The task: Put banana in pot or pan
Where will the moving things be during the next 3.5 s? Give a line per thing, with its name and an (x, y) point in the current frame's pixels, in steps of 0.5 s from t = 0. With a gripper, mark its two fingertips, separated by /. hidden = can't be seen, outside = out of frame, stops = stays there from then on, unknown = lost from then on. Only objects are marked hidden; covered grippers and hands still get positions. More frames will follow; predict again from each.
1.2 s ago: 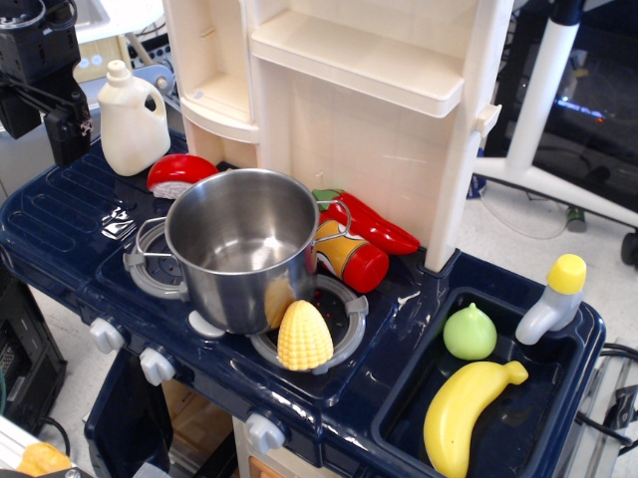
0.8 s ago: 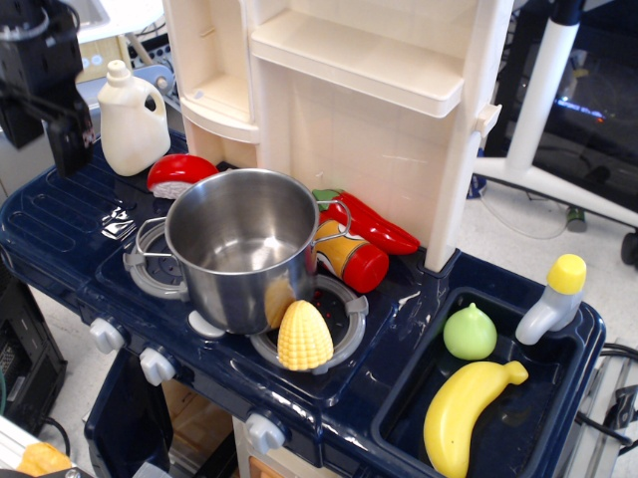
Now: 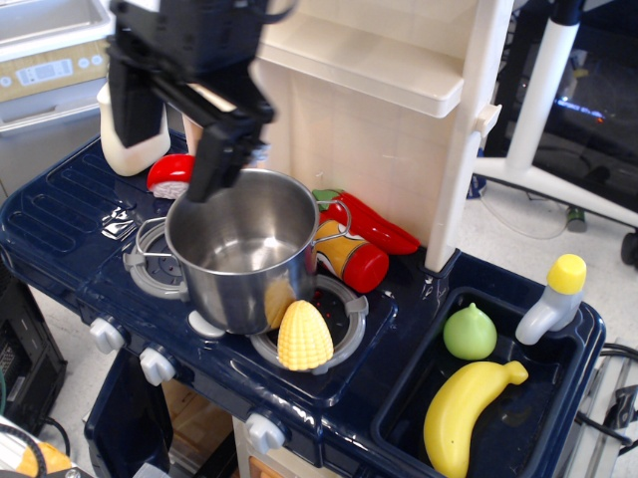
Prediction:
yellow toy banana: (463, 409) (463, 409) (463, 409) (454, 409) (434, 378) (386, 322) (230, 194) (199, 163)
black robot gripper: (135, 143)/(201, 197) (278, 236)/(356, 284) (422, 329)/(510, 371) (420, 383)/(500, 407) (396, 366)/(472, 384) (343, 317)/(417, 335) (191, 189)/(259, 215) (165, 161)/(226, 188)

